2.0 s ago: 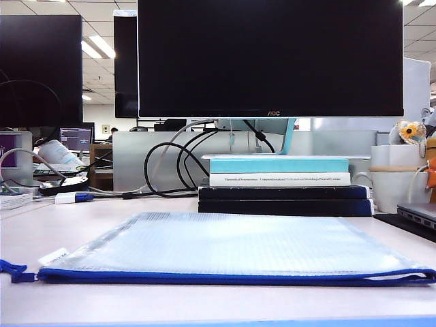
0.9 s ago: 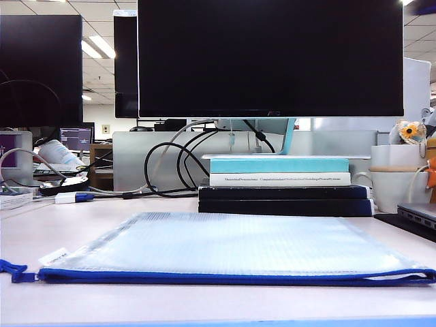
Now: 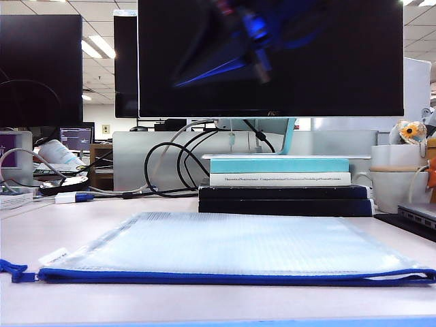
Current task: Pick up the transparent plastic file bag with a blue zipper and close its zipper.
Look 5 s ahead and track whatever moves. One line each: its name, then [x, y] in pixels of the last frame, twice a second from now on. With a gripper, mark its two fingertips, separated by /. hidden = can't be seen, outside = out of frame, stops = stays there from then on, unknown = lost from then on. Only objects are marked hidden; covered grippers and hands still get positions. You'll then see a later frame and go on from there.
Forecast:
transparent file bag with blue zipper: [238, 245] [238, 245] [238, 245] [238, 245] [238, 245] [243, 245] [251, 244] [256, 215] [244, 144] [241, 145] [237, 137]
robot's right gripper: [180, 83]/[181, 85] [117, 141]/[128, 149] [12, 214]/[34, 219] outside/[4, 267] outside/[9, 274] outside [67, 196]/[70, 196] [104, 45]/[106, 46] outside outside outside

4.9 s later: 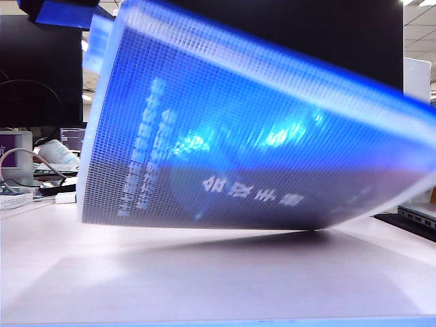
transparent file bag with blue zipper: [238, 138] [232, 133] [233, 132] [228, 127] [202, 139] [202, 146] [195, 150] [146, 179] [151, 188] [153, 231] [154, 249]
robot's left gripper: [123, 2]/outside outside outside outside [109, 21]/[109, 19] [104, 31]/[104, 30] [103, 37]/[102, 36] [71, 86]/[71, 87] [100, 67]/[100, 67] [28, 62]/[45, 65] outside
robot's right gripper: outside outside outside [353, 69]/[355, 69] outside outside [411, 120]/outside [389, 93]/[430, 104] [374, 85]/[413, 102] [385, 87]/[426, 106] outside

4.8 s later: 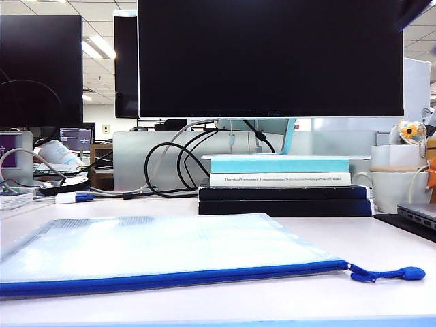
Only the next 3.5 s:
robot's right gripper: [412, 23]/outside outside outside outside outside outside outside outside

